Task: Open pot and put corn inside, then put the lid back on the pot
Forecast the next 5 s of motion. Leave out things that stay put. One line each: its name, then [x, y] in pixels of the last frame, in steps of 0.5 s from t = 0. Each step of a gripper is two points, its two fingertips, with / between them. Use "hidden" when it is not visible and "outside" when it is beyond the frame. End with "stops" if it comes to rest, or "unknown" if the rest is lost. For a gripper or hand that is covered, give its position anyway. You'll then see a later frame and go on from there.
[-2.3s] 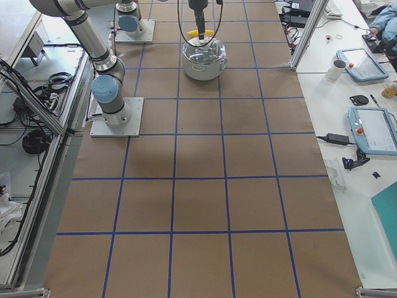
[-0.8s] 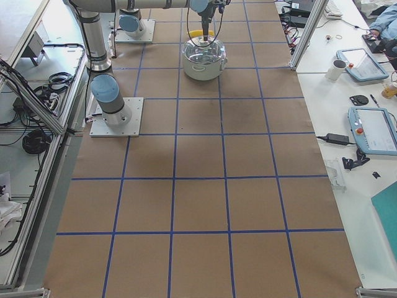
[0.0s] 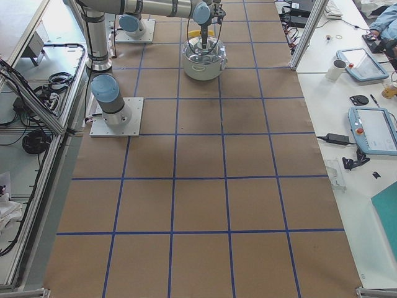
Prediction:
glass pot lid: [203, 50] [204, 49] [204, 47] [202, 43] stops
yellow corn cob: [200, 34] [200, 34] [201, 30] [205, 21] [209, 11] [209, 18] [207, 32] [206, 43] [205, 51] [204, 54] [204, 57]
robot's left gripper: [203, 30]/[200, 37] [203, 34]/[200, 40] [202, 35]/[201, 38] [205, 17]/[204, 21] [211, 8]/[211, 10] [208, 21]/[208, 23] [208, 36]/[208, 38] [207, 42]/[207, 44] [208, 36]/[207, 42] [213, 21]/[211, 29] outside/[214, 7]
robot's right gripper: [204, 42]/[204, 50] [203, 44]/[203, 49] [205, 40]/[205, 45] [210, 32]/[210, 38] [201, 30]/[201, 36] stops

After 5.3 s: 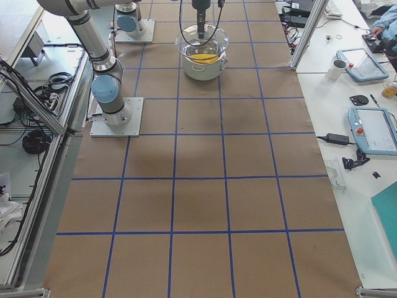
glass pot lid: [202, 41] [202, 40] [202, 39] [201, 45] [201, 49] [201, 49] [201, 49] [201, 49] stops
robot's right gripper: [202, 32]/[202, 38] [204, 29]/[204, 35] [202, 32]/[202, 37] [201, 41]/[200, 45] [202, 44]/[200, 49] [202, 43]/[200, 48] [201, 44]/[200, 48] [201, 44]/[200, 49] [202, 44]/[201, 49] [204, 42]/[203, 47] [205, 42]/[204, 47]

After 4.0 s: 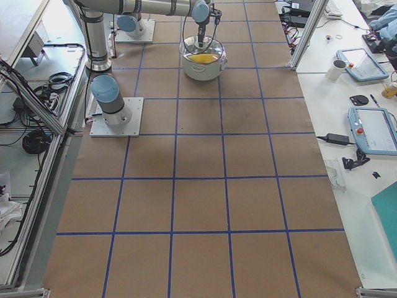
robot's right gripper: [202, 44]/[201, 49] [204, 43]/[203, 47] [205, 42]/[204, 47] [204, 43]/[203, 48] [204, 43]/[203, 48] [204, 44]/[203, 49] [205, 44]/[204, 50] [206, 40]/[205, 48] [205, 32]/[203, 41] stops

